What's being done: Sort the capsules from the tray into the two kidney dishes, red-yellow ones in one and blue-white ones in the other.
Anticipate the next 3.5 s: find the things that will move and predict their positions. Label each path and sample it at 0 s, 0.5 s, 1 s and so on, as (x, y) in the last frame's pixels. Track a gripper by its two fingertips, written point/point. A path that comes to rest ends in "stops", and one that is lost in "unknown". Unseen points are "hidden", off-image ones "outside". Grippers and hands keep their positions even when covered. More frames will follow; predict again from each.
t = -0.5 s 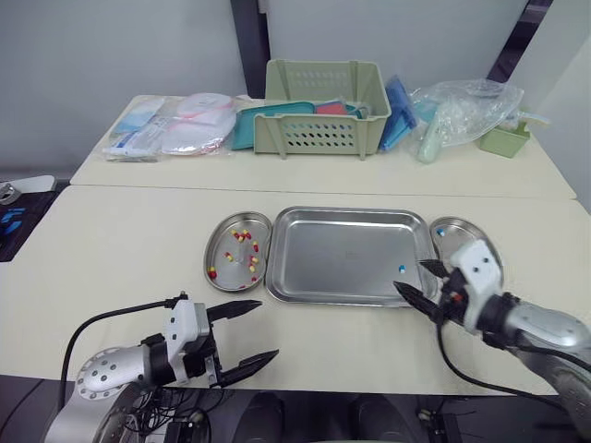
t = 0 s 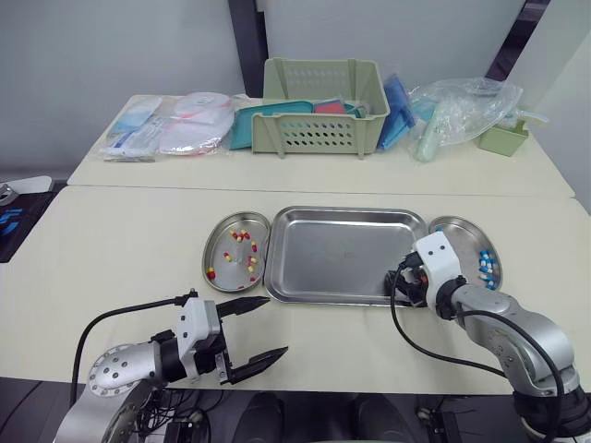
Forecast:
left gripper: (270, 299)/(288, 347) (272, 296)/(291, 343) (275, 293)/(295, 339) (279, 288)/(298, 338) (286, 286)/(304, 339) (293, 285)/(309, 339) (292, 282)/(309, 335) (235, 262)/(257, 306)
right gripper: (387, 274)/(409, 258) (391, 273)/(406, 262) (395, 272)/(403, 265) (412, 258)/(417, 253) (442, 253)/(449, 248) (470, 255)/(485, 247) (471, 257)/(499, 242) (502, 281)/(530, 254)

